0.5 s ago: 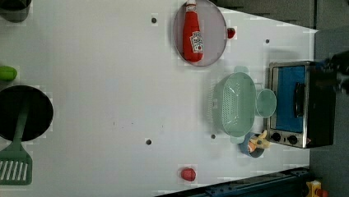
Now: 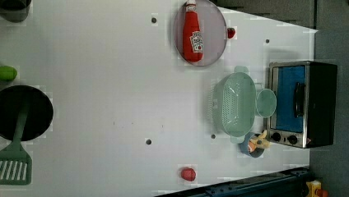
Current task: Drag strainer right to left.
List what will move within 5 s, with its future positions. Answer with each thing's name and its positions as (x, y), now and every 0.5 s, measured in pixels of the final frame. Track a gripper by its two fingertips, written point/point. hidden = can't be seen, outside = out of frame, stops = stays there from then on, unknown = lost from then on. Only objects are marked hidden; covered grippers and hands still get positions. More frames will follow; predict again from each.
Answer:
green oval strainer: (235, 104) (235, 104) (235, 104) (235, 104) (234, 105) (224, 106) (210, 103) (195, 106) (179, 102) (166, 106) (155, 110)
black two-finger gripper: outside outside (232, 106)/(241, 127) (226, 99)/(232, 121) (222, 96)/(222, 119) (212, 102)/(211, 126) (196, 100)/(194, 125) (181, 99)/(177, 125) (162, 95)/(158, 120) (146, 103)/(144, 129) (132, 105)/(130, 132)

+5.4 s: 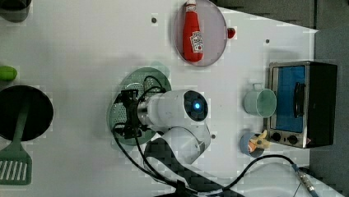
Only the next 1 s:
black two-finger gripper: (114, 102)/(113, 130) (111, 106)/(112, 134) (172, 80)/(183, 109)

